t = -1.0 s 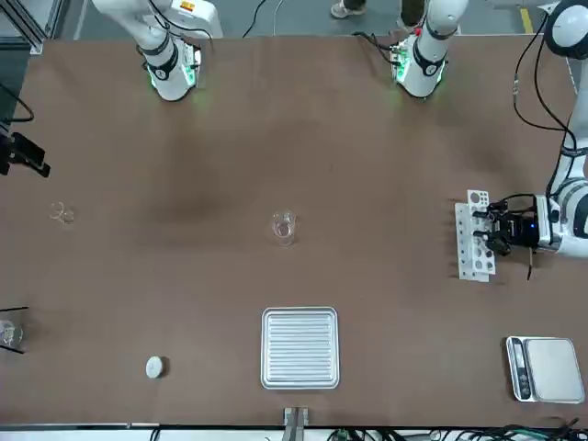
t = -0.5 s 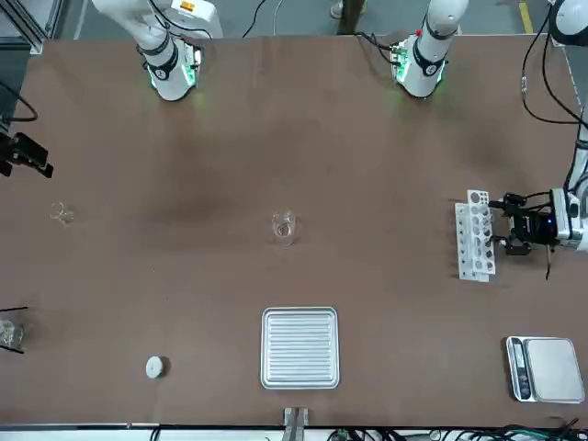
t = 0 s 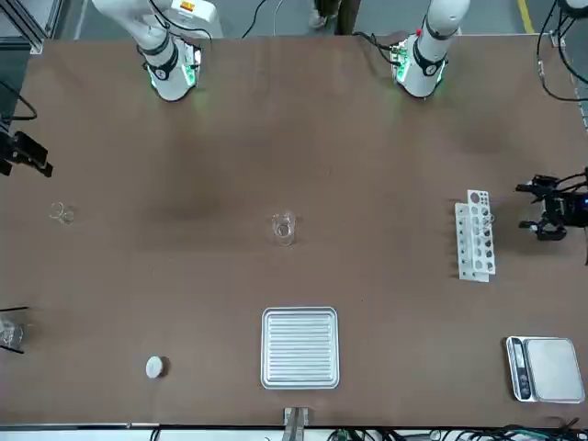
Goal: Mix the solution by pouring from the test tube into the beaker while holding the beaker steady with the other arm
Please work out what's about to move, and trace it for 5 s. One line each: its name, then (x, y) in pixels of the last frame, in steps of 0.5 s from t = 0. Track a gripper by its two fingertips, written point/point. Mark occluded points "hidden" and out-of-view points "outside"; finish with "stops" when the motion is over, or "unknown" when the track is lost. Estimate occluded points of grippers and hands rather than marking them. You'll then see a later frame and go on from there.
right gripper: (515, 188)/(519, 225) (550, 158)/(552, 207) (530, 134)/(536, 188) (522, 137)/(545, 180) (521, 141)/(559, 171) (541, 148)/(586, 164) (549, 154)/(586, 163) (546, 159)/(586, 163) (536, 164)/(582, 164) (535, 160)/(582, 160) (534, 156)/(581, 156)

